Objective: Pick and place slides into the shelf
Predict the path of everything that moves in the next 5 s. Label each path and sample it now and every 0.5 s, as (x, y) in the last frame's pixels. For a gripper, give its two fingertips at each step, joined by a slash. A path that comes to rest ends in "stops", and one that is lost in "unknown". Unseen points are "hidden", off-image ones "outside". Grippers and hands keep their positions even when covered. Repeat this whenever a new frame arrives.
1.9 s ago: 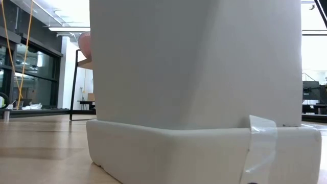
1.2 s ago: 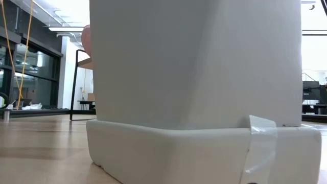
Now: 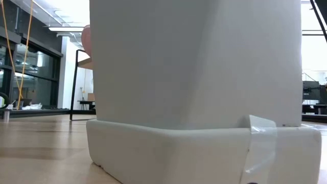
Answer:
left gripper: outside outside outside outside (97, 30)/(103, 27) outside outside (100, 16)/(109, 11) (97, 28)/(111, 21) (96, 30)/(111, 24) (97, 32)/(110, 27)

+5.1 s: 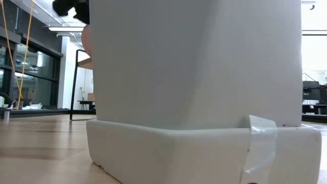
pink slide sandal: (96, 43) (96, 43) (96, 43) (100, 34) (97, 30) (95, 32) (94, 40) (93, 44) (93, 46) (93, 49) (93, 49)
left gripper: (97, 33)/(110, 28) (98, 34)/(107, 31) (100, 36)/(104, 34) (106, 26)/(110, 24) (104, 23)/(108, 21) (100, 26)/(104, 24) (99, 33)/(103, 31) (97, 35)/(101, 33) (96, 36)/(102, 33) (94, 33)/(104, 28) (96, 14)/(106, 9)

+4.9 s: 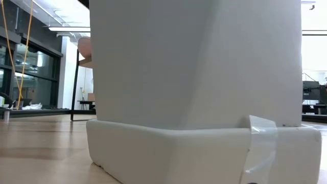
left gripper: (96, 14)/(106, 9) outside (60, 8)/(63, 7) (62, 13)/(64, 11) (66, 20)/(67, 18) (69, 28)/(70, 26) (70, 32)/(71, 30) (71, 37)/(71, 34) (77, 35)/(77, 32) (77, 25)/(76, 22) (73, 29)/(72, 26)
right gripper: outside outside outside outside outside (250, 34)/(250, 31) (250, 38)/(250, 35) (250, 43)/(250, 40) stops

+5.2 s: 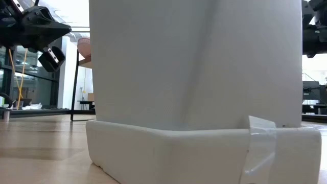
left gripper: (71, 31)/(71, 27) (64, 27)/(62, 24) (66, 44)/(64, 41) (65, 49)/(66, 46) stops
right gripper: (250, 43)/(250, 40) (253, 51)/(253, 48) (254, 54)/(254, 51) (257, 56)/(257, 53) (259, 59)/(259, 56) (261, 61)/(261, 58) stops

